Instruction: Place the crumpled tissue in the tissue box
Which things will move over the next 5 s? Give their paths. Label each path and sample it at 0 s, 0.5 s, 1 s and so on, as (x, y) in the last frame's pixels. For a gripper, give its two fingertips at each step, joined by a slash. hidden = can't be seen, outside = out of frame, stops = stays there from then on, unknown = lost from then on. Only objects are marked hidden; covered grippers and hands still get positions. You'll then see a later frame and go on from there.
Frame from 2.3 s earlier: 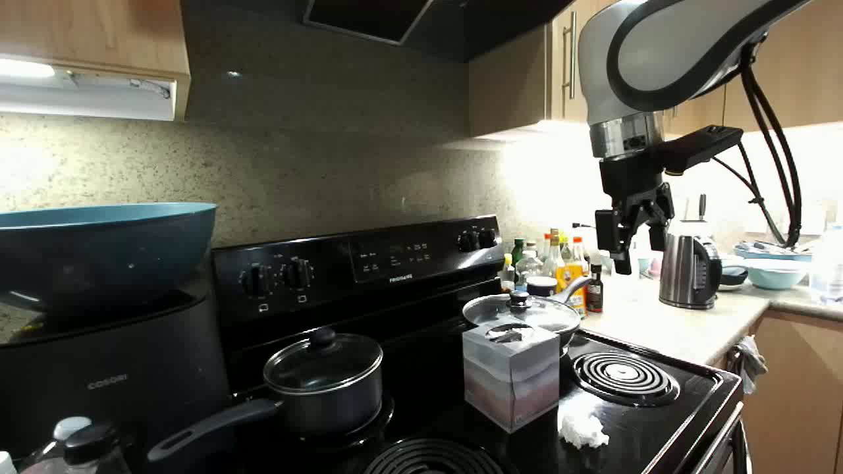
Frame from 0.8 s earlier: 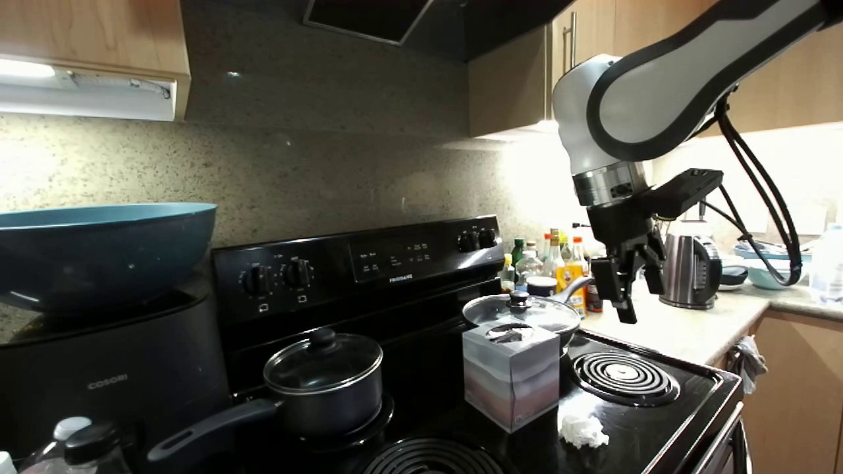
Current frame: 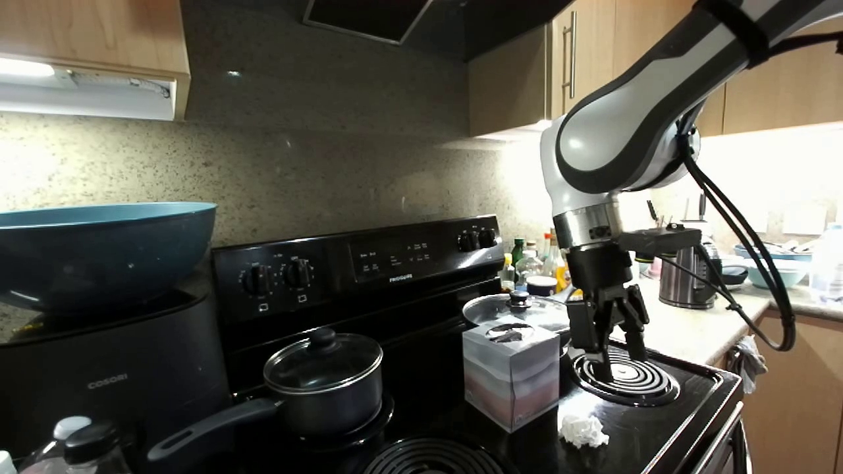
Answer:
crumpled white tissue: (582, 431) (582, 431) (582, 431) (582, 431) (582, 431) (582, 431) (582, 431) (581, 425) (579, 410) (576, 395) (575, 360)
gripper: (640, 361)/(607, 381) (620, 364)/(585, 383) (619, 380)/(581, 400) (621, 391)/(583, 414) (613, 413)/(589, 432) (612, 412)/(586, 432) (611, 407)/(576, 434) (605, 426)/(579, 447) (593, 438)/(584, 445) (588, 407)/(586, 408) (588, 360)/(586, 361)

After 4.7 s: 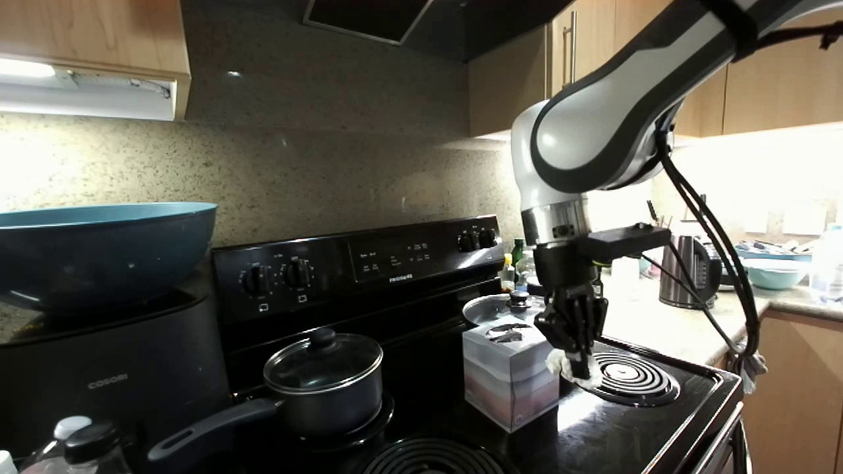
crumpled white tissue: (573, 367) (574, 353) (522, 332) (498, 318) (507, 327) (513, 333) (516, 331) (508, 327) (503, 327) stops
gripper: (586, 376)/(584, 378) (589, 362)/(587, 363) (533, 340)/(531, 341) (506, 327)/(504, 328) (511, 327)/(510, 328) (522, 340)/(520, 341) (526, 337)/(512, 345) (527, 328)/(495, 345) (516, 316)/(479, 336) (513, 317)/(477, 337) (513, 336)/(477, 359)

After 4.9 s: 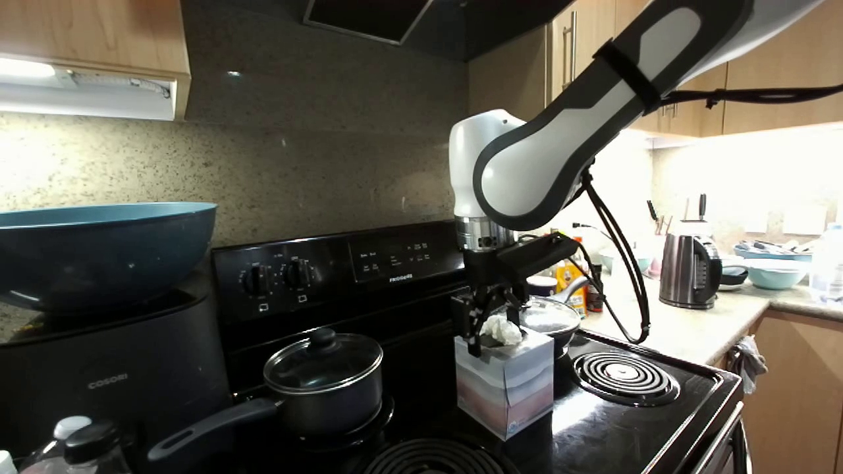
gripper: (513, 331)/(477, 354) (515, 344)/(479, 369) (506, 320)/(472, 344) (509, 303)/(475, 328) (501, 317)/(469, 346) (485, 309)/(451, 335) (484, 311)/(450, 335) (496, 316)/(464, 342) (504, 320)/(471, 347) (490, 303)/(457, 330) (495, 304)/(462, 332)

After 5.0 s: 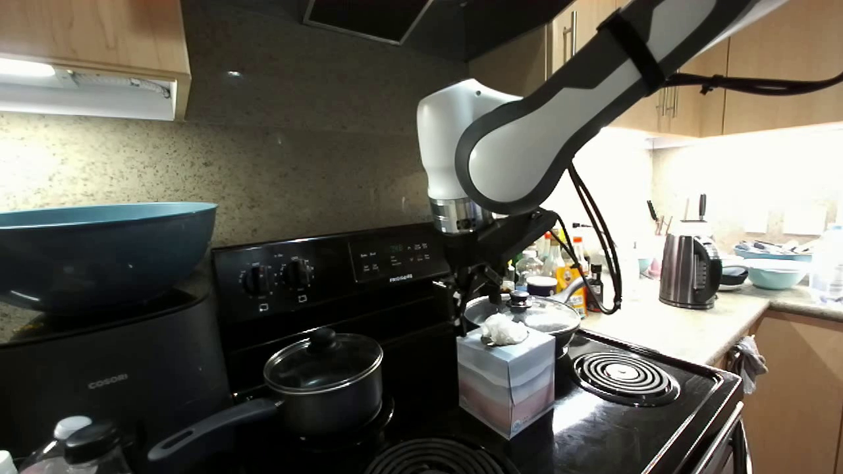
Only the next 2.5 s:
gripper: (495, 304)/(462, 332) (502, 317)/(470, 347) (508, 333)/(476, 364) (518, 348)/(489, 381) (516, 354)/(487, 386) (509, 348)/(480, 380)

